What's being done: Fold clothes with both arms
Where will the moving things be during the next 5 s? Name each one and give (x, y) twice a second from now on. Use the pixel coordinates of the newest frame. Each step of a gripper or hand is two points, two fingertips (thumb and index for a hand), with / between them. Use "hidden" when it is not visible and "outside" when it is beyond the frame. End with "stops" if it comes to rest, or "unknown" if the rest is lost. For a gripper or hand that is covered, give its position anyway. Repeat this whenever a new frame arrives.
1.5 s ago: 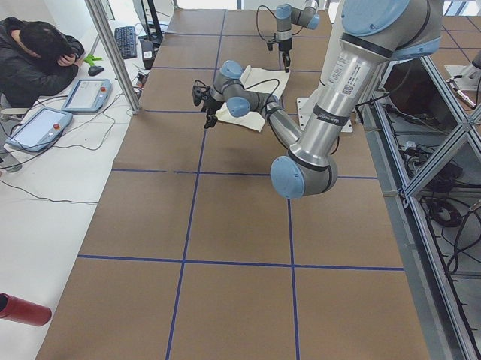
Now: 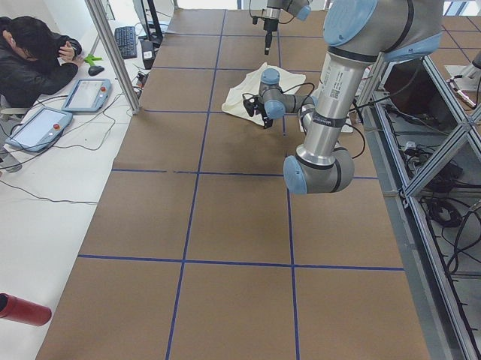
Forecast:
cream cloth garment: (262, 94) (262, 94) (262, 94) (251, 100) (238, 107) (229, 112) stops
human hand on the left: (68, 47)/(71, 49) (52, 55)/(58, 58) (37, 63)/(44, 67) (39, 69)/(45, 72) (44, 75)/(49, 75) (47, 79)/(52, 77) stops
human hand on the right: (67, 43)/(62, 49) (51, 50)/(47, 55) (35, 57)/(32, 62) (37, 64)/(35, 69) (43, 70)/(41, 75) (47, 74)/(45, 80) stops
robot's left gripper: (266, 129)/(259, 116) (268, 128)/(263, 120) (267, 122)/(266, 122) (246, 125)/(246, 124) (207, 129)/(207, 129) (183, 123)/(183, 122) (181, 127)/(180, 123) (188, 134)/(186, 120) (204, 121)/(202, 105) (213, 117)/(212, 101) (213, 118)/(212, 103)
robot's right gripper: (265, 55)/(265, 53) (262, 55)/(262, 53) (261, 55)/(262, 53) (261, 55)/(262, 53) (261, 55)/(261, 53) (260, 56)/(261, 54) (259, 59)/(259, 56) (253, 67)/(254, 63) (253, 85)/(254, 77) (263, 98)/(263, 87) (265, 102)/(265, 90)

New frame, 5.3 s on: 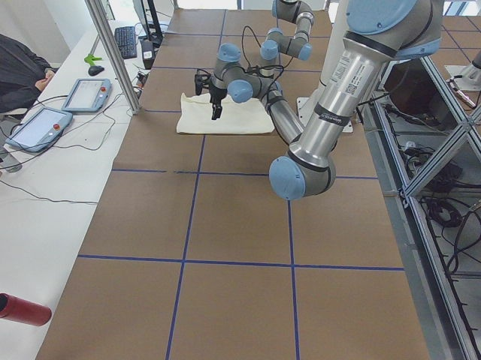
robot's right gripper: (264, 102)/(264, 90) (263, 101)/(263, 89) (262, 101)/(262, 89) (261, 99)/(261, 87) (257, 94)/(257, 81) (254, 89)/(254, 77) (252, 92)/(252, 80) (252, 97)/(251, 85) (253, 98)/(253, 86) (254, 98)/(253, 86) (249, 93)/(249, 81)

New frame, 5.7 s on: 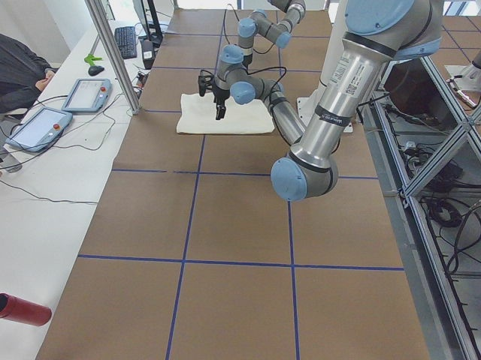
robot's left gripper: (222, 121)/(220, 105) (257, 124)/(249, 110) (274, 131)/(265, 119) (276, 134)/(267, 124) (275, 133)/(270, 128) (272, 131)/(272, 130) (272, 128)/(272, 128) stops
robot's right gripper: (244, 82)/(245, 71) (247, 77)/(247, 67) (248, 78)/(248, 69) (247, 78)/(248, 69) (247, 78)/(248, 69) (247, 78)/(247, 68) (253, 82)/(255, 73) (263, 96)/(269, 88) (263, 106)/(270, 98) stops

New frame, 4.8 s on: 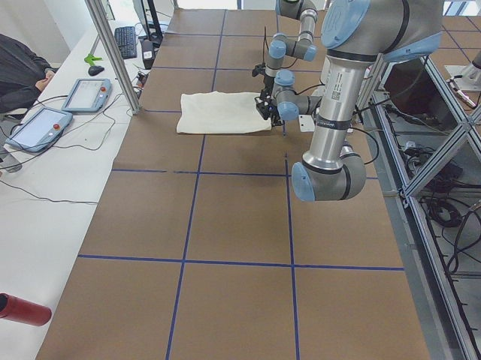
cream cloth garment: (225, 113) (225, 113) (225, 113) (226, 113) (226, 113) (230, 113) (235, 114) (237, 115) (229, 117) (223, 118) (222, 117)
robot's left gripper: (273, 126)/(272, 126) (273, 127)/(272, 126) (273, 127)/(272, 127) (272, 127)/(272, 126) (273, 125)/(273, 125) (288, 120)/(288, 119) (293, 114)/(293, 113) (267, 109)/(267, 109) (230, 109)/(230, 109) (209, 121)/(208, 119) (206, 124)/(203, 112)
robot's right gripper: (263, 104)/(270, 97) (264, 104)/(270, 98) (267, 102)/(269, 100) (267, 100)/(267, 100) (268, 100)/(268, 99) (279, 97)/(279, 97) (276, 94)/(276, 93) (252, 89)/(252, 89) (226, 90)/(227, 90) (207, 99)/(208, 99) (197, 94)/(204, 90)

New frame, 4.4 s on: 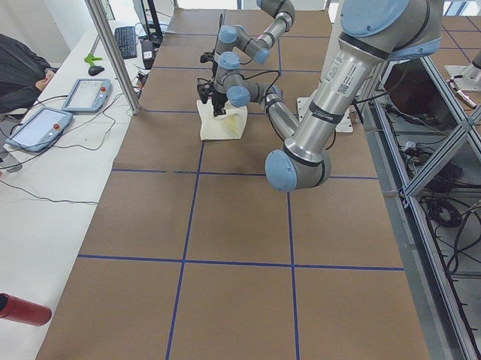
robot's left gripper: (211, 119)/(211, 118) (206, 122)/(204, 115) (208, 128)/(205, 111) (215, 131)/(212, 114) (226, 126)/(223, 109) (240, 128)/(238, 111) (253, 124)/(251, 107) (263, 122)/(261, 105) (254, 131)/(254, 113) (223, 163)/(226, 144) (196, 194)/(204, 175)
robot's right gripper: (210, 97)/(211, 97) (200, 97)/(205, 95) (192, 82)/(200, 77) (191, 68)/(199, 61) (191, 63)/(199, 56) (191, 61)/(199, 54) (191, 60)/(199, 54) (191, 59)/(199, 53) (199, 56)/(205, 50) (206, 47)/(209, 39) (218, 33)/(218, 24)

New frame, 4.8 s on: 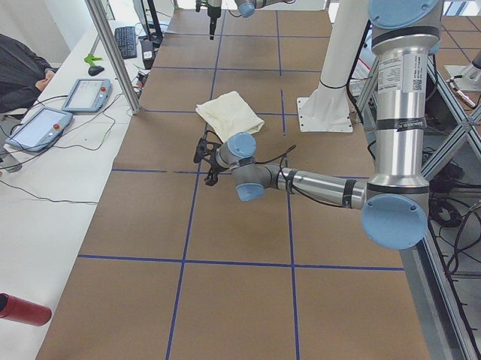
robot's left gripper: (207, 179)/(213, 159) (188, 214)/(199, 195) (185, 243)/(202, 224) (193, 265)/(210, 243) (203, 266)/(217, 242) (212, 253)/(220, 227) (212, 252)/(220, 226) stops
robot's right gripper: (212, 40)/(213, 32) (225, 24)/(224, 16) (239, 14)/(237, 8) (244, 12)/(242, 6) (246, 12)/(245, 7) (246, 12)/(246, 7) (246, 9)/(247, 4) stops

